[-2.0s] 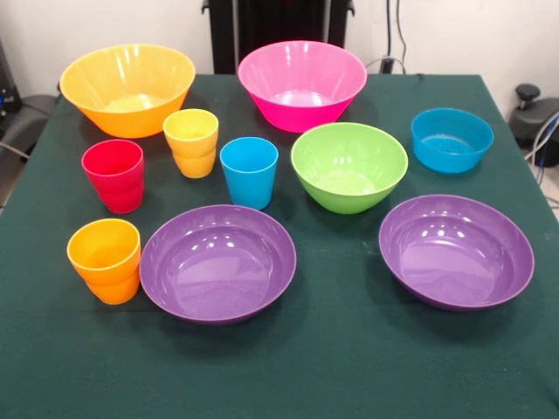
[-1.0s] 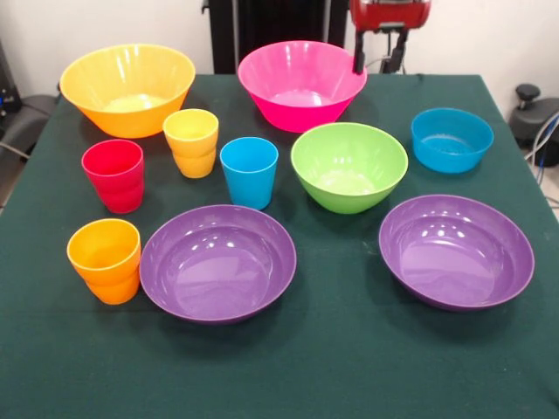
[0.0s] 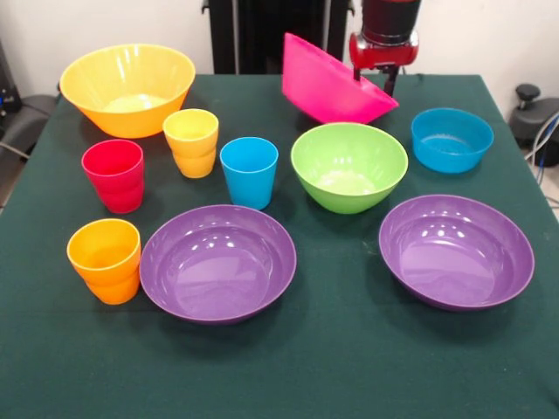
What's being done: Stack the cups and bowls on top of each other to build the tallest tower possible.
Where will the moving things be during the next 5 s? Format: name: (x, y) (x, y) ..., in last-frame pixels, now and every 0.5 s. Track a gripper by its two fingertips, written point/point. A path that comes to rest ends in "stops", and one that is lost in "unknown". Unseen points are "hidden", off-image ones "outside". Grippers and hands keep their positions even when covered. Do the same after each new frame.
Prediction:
pink bowl: (333, 86) (341, 62) (338, 80) (317, 90) (310, 94) stops
gripper: (390, 95)/(366, 96) (393, 93)/(369, 94) (393, 94)/(369, 94) (391, 90)/(367, 90) (391, 92)/(365, 92) (391, 97)/(364, 97) (393, 90)/(365, 90) (383, 76)/(353, 74) (334, 103)/(302, 100) (291, 124)/(258, 119) (271, 136)/(239, 132)

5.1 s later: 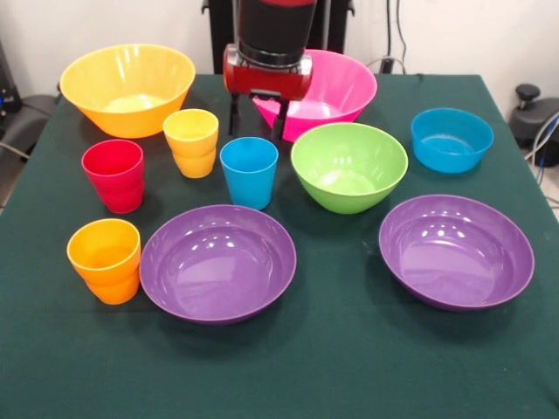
blue cup: (249, 172) (253, 169) (247, 165) (239, 165) (231, 168) (228, 169) (229, 172) (222, 175) (202, 181) (190, 180) (186, 173)
green bowl: (349, 167) (348, 166) (343, 164) (335, 162) (332, 161) (347, 166) (356, 169) stops
gripper: (271, 139)/(240, 134) (282, 148)/(252, 145) (284, 156)/(254, 154) (277, 158)/(248, 156) (271, 162)/(241, 160) (267, 167)/(237, 165) (272, 172)/(241, 171) (265, 178)/(234, 176) (238, 184)/(207, 183) (226, 184)/(195, 183) (227, 185)/(197, 184)

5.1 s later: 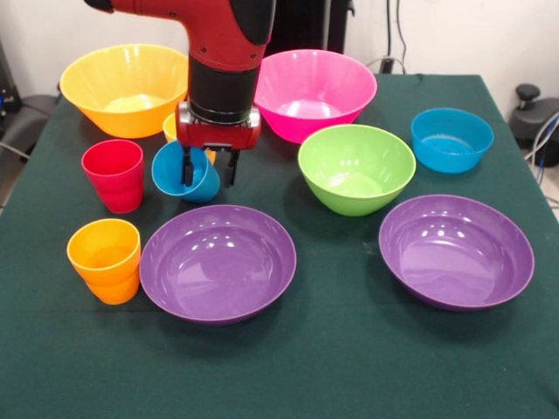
blue cup: (185, 172) (184, 169) (185, 162) (195, 162) (218, 170) (235, 170) (245, 171) (264, 187) (297, 206) (323, 217) (340, 229)
gripper: (226, 184)/(196, 183) (224, 182)/(194, 181) (212, 170)/(212, 170) (220, 168)/(220, 168) (245, 178)/(245, 178) (269, 183)/(269, 183) (273, 181)/(273, 181) (285, 196)/(285, 196) (322, 216)/(322, 216) (351, 228)/(351, 228) (363, 244)/(363, 244)

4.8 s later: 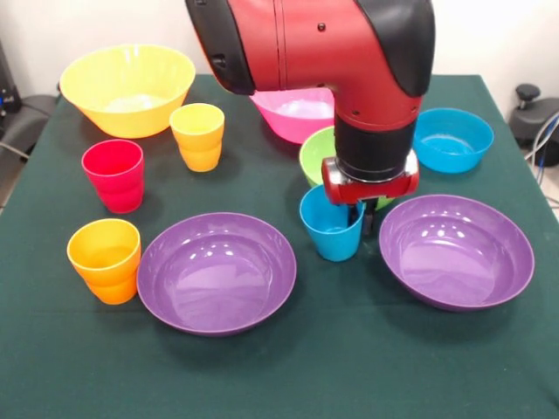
blue cup: (333, 221) (352, 242) (389, 262) (390, 266) (370, 268) (351, 270) (316, 273) (278, 274) (257, 272) (266, 264) (290, 259)
shallow purple bowl: (217, 274) (217, 274) (217, 274) (217, 274) (217, 274) (217, 274) (199, 274) (168, 273) (148, 271) stops
shallow purple bowl: (456, 252) (474, 258) (506, 260) stops
orange cup: (107, 260) (107, 260) (107, 260) (107, 260) (107, 260) (107, 260) (90, 258) (61, 255) (41, 252) stops
gripper: (360, 236)/(360, 236) (378, 262)/(378, 262) (415, 284)/(415, 284) (413, 284)/(413, 284) (393, 286)/(393, 286) (376, 289)/(376, 289) (341, 290)/(341, 290) (301, 290)/(301, 290) (280, 286)/(280, 286) (289, 279)/(289, 279) (311, 277)/(311, 277)

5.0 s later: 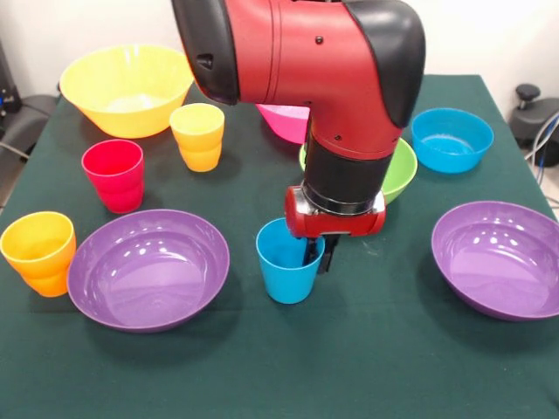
gripper: (310, 277)/(310, 277) (310, 276)/(310, 276) (310, 276)/(310, 276) (311, 276)/(311, 276) (327, 276)/(296, 276) (329, 275)/(296, 276) (328, 275)/(295, 276) (335, 247)/(300, 246) (348, 188)/(309, 187) (362, 99)/(321, 97) (413, 35)/(374, 34)

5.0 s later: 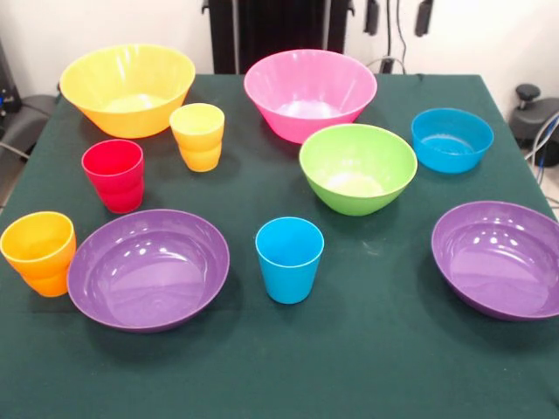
gripper: (413, 35)/(374, 34) (463, 43)/(427, 41) (486, 75)/(453, 72) (470, 104)/(440, 100) (457, 124)/(430, 119) (469, 140)/(442, 135) (470, 144)/(443, 138) (479, 139)/(450, 134) (486, 124)/(456, 117) (499, 125)/(468, 119) (519, 139)/(488, 133)

